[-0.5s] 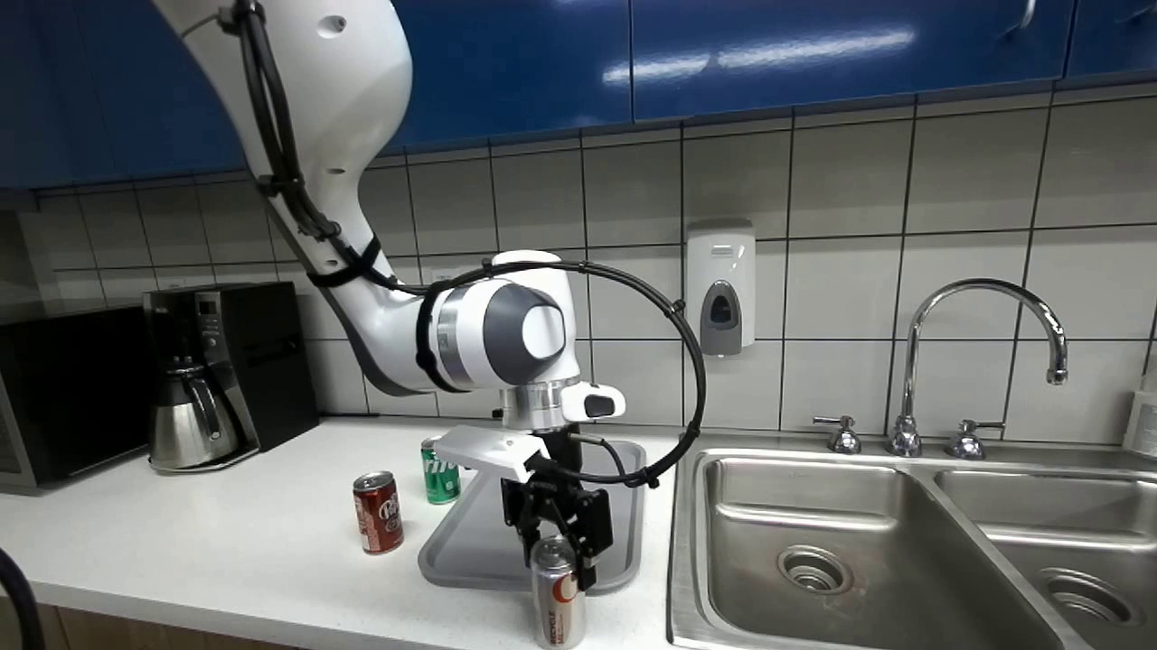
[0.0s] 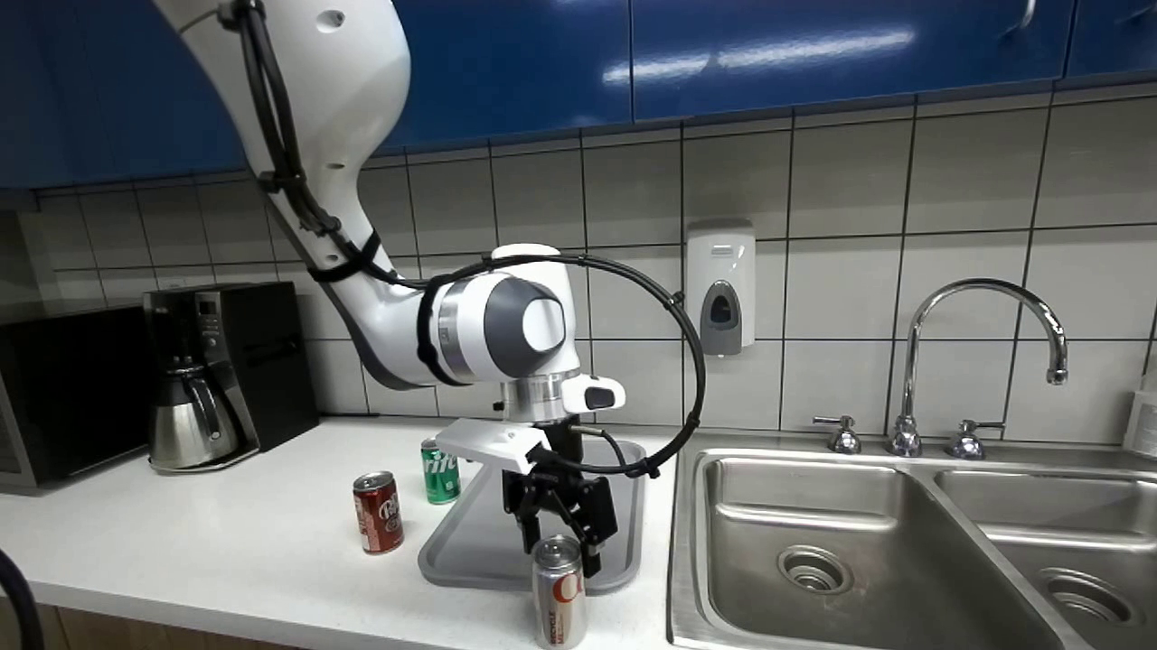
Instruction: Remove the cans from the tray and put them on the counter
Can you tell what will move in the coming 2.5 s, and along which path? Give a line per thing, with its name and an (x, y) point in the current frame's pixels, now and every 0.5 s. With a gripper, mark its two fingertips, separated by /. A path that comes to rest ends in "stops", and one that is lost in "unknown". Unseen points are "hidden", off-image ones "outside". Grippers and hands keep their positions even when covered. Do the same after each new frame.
gripper: (592, 572)/(534, 553) (597, 527)/(540, 510) (586, 477)/(529, 464) (546, 447)/(490, 436) (509, 447)/(453, 434) (510, 450)/(454, 436)

